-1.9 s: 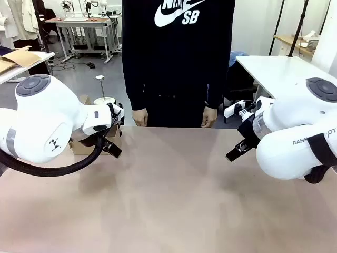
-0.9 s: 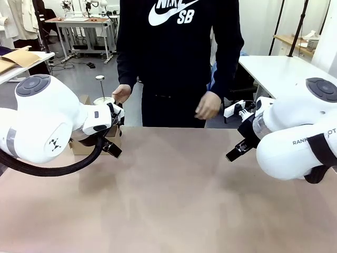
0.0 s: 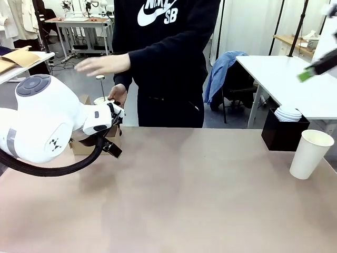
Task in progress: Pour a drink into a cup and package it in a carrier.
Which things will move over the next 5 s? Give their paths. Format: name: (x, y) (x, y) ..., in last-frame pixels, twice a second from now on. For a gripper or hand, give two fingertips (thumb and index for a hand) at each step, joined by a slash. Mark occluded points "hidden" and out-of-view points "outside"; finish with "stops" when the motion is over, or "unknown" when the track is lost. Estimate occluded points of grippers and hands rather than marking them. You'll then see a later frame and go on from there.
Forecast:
glass French press: (107, 117) (107, 117) (107, 117) (107, 117) (107, 117) (107, 117) (107, 117) (107, 117) (107, 117) (108, 116) (112, 105)
tall white paper cup: (310, 154) (310, 154) (310, 154) (310, 154) (310, 154) (310, 154) (310, 154) (309, 154) (307, 154) (305, 154) (301, 150)
hand on the left: (108, 98)/(114, 106) (108, 98)/(114, 106) (109, 98)/(114, 106) (109, 98)/(114, 106) (109, 98)/(115, 106) (110, 98)/(115, 106) (110, 98)/(115, 106) (110, 99)/(115, 106) (110, 99)/(115, 106) (110, 97)/(115, 105) (110, 87)/(115, 96)
hand on the right: (88, 73)/(75, 68) (87, 87)/(77, 86) (88, 88)/(78, 88) (89, 91)/(80, 91) (90, 94)/(83, 93) (91, 98)/(85, 95) (93, 101)/(88, 98) (95, 103)/(90, 101) (97, 105)/(91, 103) (100, 104)/(93, 102) (112, 91)/(101, 90)
robot's right gripper: (311, 73)/(304, 78) outside outside outside outside (330, 145)/(333, 159) (321, 146)/(325, 160) (312, 147)/(316, 161) (299, 146)/(303, 160) (295, 146)/(298, 157) (295, 146)/(297, 157)

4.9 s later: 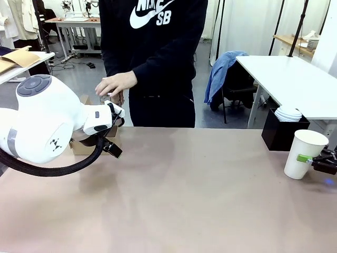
glass French press: (112, 110) (113, 87) (116, 75) (127, 77) (147, 79) (170, 82) (192, 85) (195, 86) (196, 87) (196, 88) (189, 91)
tall white paper cup: (304, 154) (291, 137) (264, 119) (228, 109) (218, 112) (217, 114) (215, 115) stops
hand on the left: (111, 92)/(115, 101) (107, 68)/(112, 77) (107, 55)/(111, 64) (118, 56)/(120, 67) (141, 57)/(139, 70) (168, 61)/(165, 71) (195, 65)/(190, 72) (200, 65)/(195, 72) (203, 66)/(199, 73) (202, 66)/(197, 74) (188, 67)/(184, 77)
hand on the right: (111, 96)/(100, 95) (117, 69)/(106, 67) (121, 53)/(110, 51) (132, 54)/(122, 53) (154, 56)/(150, 57) (175, 59)/(184, 66) (195, 62)/(219, 75) (201, 64)/(223, 83) (204, 66)/(225, 89) (202, 66)/(224, 88) (189, 67)/(210, 81)
robot's right gripper: (295, 146)/(297, 157) (295, 136)/(295, 145) (255, 104)/(248, 111) (222, 103)/(214, 108) (213, 109)/(204, 114) stops

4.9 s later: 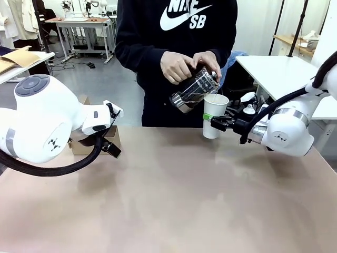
glass French press: (195, 90) (165, 93) (132, 99) (105, 114) (100, 118) stops
white plastic lid: hidden hidden hidden hidden hidden hidden hidden hidden (244, 69) (228, 87) (217, 100)
hand on the left: (195, 66)/(191, 76) (161, 70)/(157, 81) (127, 78)/(124, 89) (105, 95)/(107, 104) (102, 99)/(105, 108) (115, 110)/(115, 116) (134, 124)/(130, 127) (162, 116)/(165, 121) (190, 111)/(194, 125) (203, 109)/(206, 128) (205, 108)/(208, 127)
hand on the right: (194, 66)/(219, 82) (170, 71)/(176, 77) (141, 80)/(132, 79) (116, 97)/(104, 96) (127, 98)/(123, 101) (179, 95)/(182, 100) (250, 93)/(258, 97) (277, 100)/(287, 106) (251, 73)/(262, 90) (223, 79)/(227, 95) (209, 94)/(210, 106)

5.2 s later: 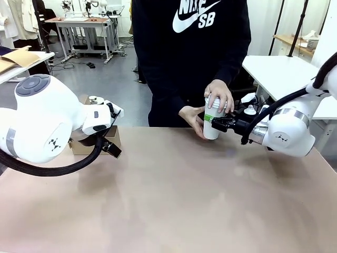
glass French press: (100, 118) (100, 118) (100, 118) (100, 118) (100, 118) (101, 116) (142, 107) (186, 87) (229, 65) (264, 48) hidden
tall white paper cup: (215, 117) (215, 117) (215, 117) (215, 117) (215, 117) (217, 114) (225, 93) (230, 79) (235, 68) (237, 62) (237, 62)
white plastic lid: (217, 100) (217, 101) (217, 101) (217, 101) (217, 101) (219, 97) (228, 72) (233, 54) (238, 38) (241, 29) (241, 29)
hand on the left: (206, 108)/(208, 127) (205, 107)/(207, 127) (158, 117)/(159, 126) (123, 110)/(126, 119) (98, 99)/(103, 108) (100, 97)/(105, 106) (138, 89)/(137, 100) outside outside outside outside
hand on the right: (205, 96)/(209, 108) (205, 94)/(212, 104) (207, 106)/(211, 114) (200, 116)/(202, 122) (195, 121)/(196, 126) (198, 121)/(198, 125) (206, 112)/(204, 115) outside outside outside outside
robot's right gripper: (214, 111)/(205, 116) (214, 111)/(205, 117) (214, 111)/(205, 117) (214, 111)/(205, 117) (214, 111)/(205, 117) (215, 109)/(206, 115) (222, 83)/(215, 89) (227, 58)/(222, 64) (229, 54)/(224, 59) stops

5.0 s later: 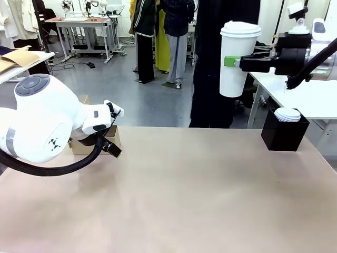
brown cardboard cup carrier: (94, 134) (94, 134) (94, 134) (94, 134) (94, 134) (94, 134) (94, 134) (94, 134) (110, 137) (136, 142) (166, 161)
white lidded paper cup: hidden (78, 128) (78, 128) (78, 128) (78, 128) (78, 128) (78, 128) (77, 128) (93, 130) (118, 133) (148, 152)
hand on the left: outside outside outside (249, 80)/(253, 83) (251, 88)/(249, 93) (251, 89)/(248, 94) (251, 89)/(248, 94) (251, 88)/(248, 93) (251, 87)/(248, 93) (249, 86)/(247, 92) outside
robot's left gripper: (119, 155)/(102, 144) (113, 128)/(91, 119) (95, 96)/(69, 93) (93, 96)/(69, 96) (95, 103)/(79, 104) (93, 105)/(85, 105) (91, 107)/(89, 107) (90, 107)/(89, 107) (95, 97)/(95, 97) (128, 100)/(127, 100) (165, 127)/(164, 127)

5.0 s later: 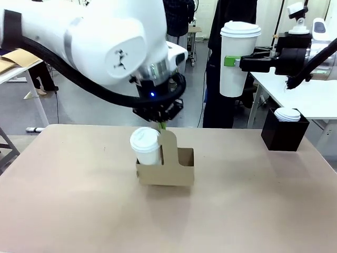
tall white paper cup: (237, 62) (237, 62) (237, 62) (237, 63) (228, 94) (214, 117) (211, 122) (203, 131) (196, 140) (192, 147) (191, 154)
white plastic lid: (241, 29) (241, 29) (241, 29) (241, 30) (231, 66) (216, 94) (213, 100) (206, 109) (199, 118) (194, 126) (192, 134)
brown cardboard cup carrier: (166, 161) (171, 176) stops
white lidded paper cup: (148, 152) (156, 164) stops
hand on the left: outside (218, 87)/(214, 90) (204, 91)/(201, 94) outside outside (151, 109)/(149, 112) (138, 117)/(136, 122) (139, 123)/(136, 127) (145, 125)/(141, 129) (154, 125)/(150, 129) (153, 125)/(149, 129)
hand on the right: outside outside outside (216, 92)/(216, 96) (205, 104)/(204, 109) outside outside outside outside (213, 122)/(214, 126) (213, 123)/(215, 127)
robot's left gripper: (165, 127)/(164, 127) (175, 143)/(174, 143) (176, 143)/(175, 143) (188, 139)/(162, 140) (184, 127)/(157, 125) (137, 138)/(116, 123) (132, 140)/(114, 123) (109, 144)/(95, 128) (90, 130)/(83, 114) stops
robot's right gripper: (229, 54)/(225, 60) (229, 54)/(225, 59) (229, 54)/(225, 59) (229, 55)/(224, 61) (217, 85)/(219, 94) (202, 113)/(208, 126) (200, 114)/(206, 127) (188, 124)/(197, 139) (182, 132)/(193, 148) (177, 138)/(187, 153) (178, 147)/(188, 160)

